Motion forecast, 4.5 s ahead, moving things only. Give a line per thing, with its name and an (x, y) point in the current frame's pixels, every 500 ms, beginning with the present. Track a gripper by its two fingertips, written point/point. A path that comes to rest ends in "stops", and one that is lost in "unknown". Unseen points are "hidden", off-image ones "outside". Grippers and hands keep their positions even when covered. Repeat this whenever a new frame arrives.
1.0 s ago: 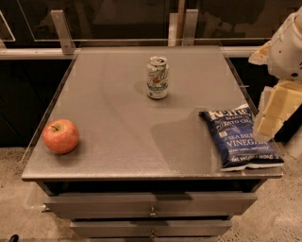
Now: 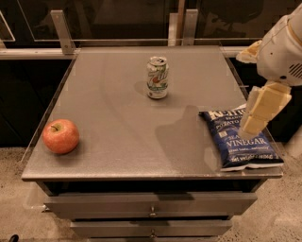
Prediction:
7up soda can: (158, 78) (158, 78) (158, 78) (158, 78) (158, 78) (158, 78) (158, 78) (157, 78) (157, 78) (161, 63)
robot gripper: (244, 136)/(237, 58) (225, 129)/(220, 58) (207, 121)/(202, 58) (189, 111)/(187, 52) (172, 103)/(172, 48) (162, 97)/(163, 47) (155, 94)/(157, 50) (151, 90)/(154, 54) (150, 84)/(156, 58) (153, 70)/(159, 42)

